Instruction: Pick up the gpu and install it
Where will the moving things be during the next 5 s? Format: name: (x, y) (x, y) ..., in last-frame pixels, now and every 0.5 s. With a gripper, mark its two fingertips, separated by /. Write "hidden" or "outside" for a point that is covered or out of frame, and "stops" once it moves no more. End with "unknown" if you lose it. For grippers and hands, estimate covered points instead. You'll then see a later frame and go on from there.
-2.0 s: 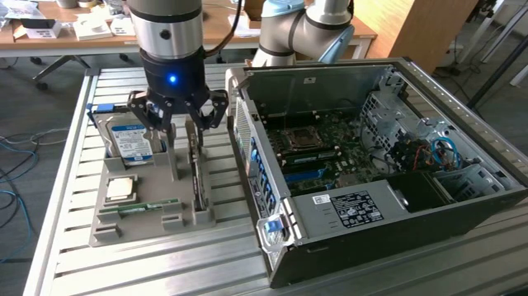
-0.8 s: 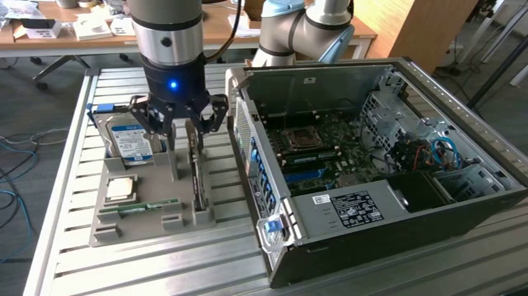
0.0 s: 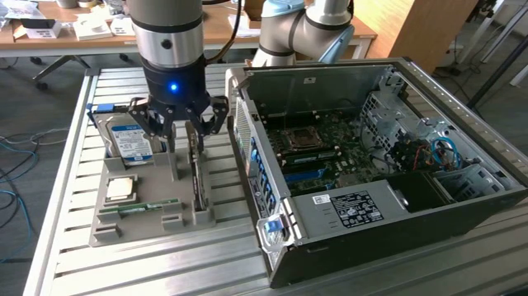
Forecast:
gripper: (200, 148)/(174, 149) (200, 149)/(174, 150) (200, 151)/(174, 152) (200, 153)/(174, 154) (200, 153)/(174, 154) (201, 153)/(175, 155) (201, 154)/(175, 155) (202, 155)/(176, 156) stops

